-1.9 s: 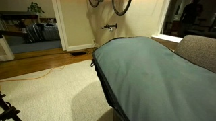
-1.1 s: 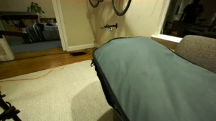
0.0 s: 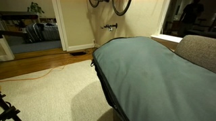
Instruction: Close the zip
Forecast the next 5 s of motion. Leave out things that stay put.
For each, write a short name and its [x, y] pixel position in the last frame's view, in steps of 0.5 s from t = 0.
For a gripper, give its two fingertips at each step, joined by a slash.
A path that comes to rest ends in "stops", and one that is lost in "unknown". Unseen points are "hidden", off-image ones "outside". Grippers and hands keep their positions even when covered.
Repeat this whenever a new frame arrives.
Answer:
black robot gripper: outside outside outside [103, 0]/[149, 3] [102, 0]/[148, 4] [95, 4]/[140, 10] [79, 15]/[118, 26] [59, 25]/[90, 40] [44, 36]/[69, 53] [43, 44]/[67, 60] [49, 42]/[72, 57]

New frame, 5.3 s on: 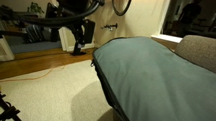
black robot gripper: [54, 41]/[76, 55] [58, 47]/[79, 59] [58, 49]/[77, 62] [59, 49]/[77, 61] [60, 49]/[76, 62] [60, 51]/[75, 62] [60, 54]/[74, 63] [65, 55]/[78, 63] [70, 54]/[84, 60] [73, 54]/[87, 59] [74, 55]/[89, 58]

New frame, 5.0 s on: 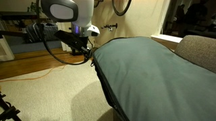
black robot gripper: [74, 55]/[89, 58] [78, 55]/[94, 57] [73, 55]/[90, 57] [74, 55]/[90, 56] [77, 56]/[93, 58] [78, 59]/[94, 62] [77, 61]/[93, 64] [75, 62]/[91, 66] [72, 63]/[88, 66] [69, 63]/[85, 66] [68, 65]/[84, 68]

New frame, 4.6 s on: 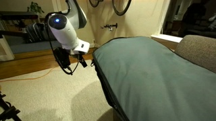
black robot gripper: [69, 64]/[85, 67] [68, 65]/[83, 68] [68, 65]/[84, 69] [69, 65]/[85, 69] [71, 65]/[86, 68] [75, 64]/[90, 67] [81, 66]/[92, 68] [85, 66]/[93, 67] [89, 66]/[94, 67] [93, 66]/[94, 67] [93, 65]/[95, 66]

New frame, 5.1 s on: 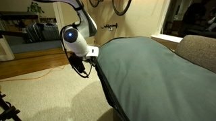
black zipper pull: [93, 63] [94, 63] [94, 64] [95, 66] [95, 67] [96, 70] [97, 73] [99, 76] [99, 79] [100, 83] [101, 87]
black robot gripper: [93, 65]/[95, 66] [93, 65]/[95, 66] [94, 66]/[95, 67] [94, 67]/[96, 68] [94, 69]/[96, 70] [95, 71]/[97, 72] [96, 75]/[98, 75] [97, 78]/[99, 79] [98, 81]/[99, 82] [98, 85]/[100, 86] [99, 90]/[101, 90]

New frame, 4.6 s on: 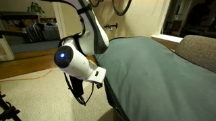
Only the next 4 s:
black zipper pull: [101, 83] [102, 88] [103, 92] [104, 95] hidden hidden hidden [107, 97] [107, 97]
black robot gripper: [99, 86]/[100, 86] [99, 91]/[101, 91] [100, 96]/[102, 96] [101, 100]/[103, 101] [101, 102]/[103, 103] [101, 90]/[110, 118] [98, 87]/[106, 118] [86, 94]/[98, 111] [86, 94]/[98, 111]

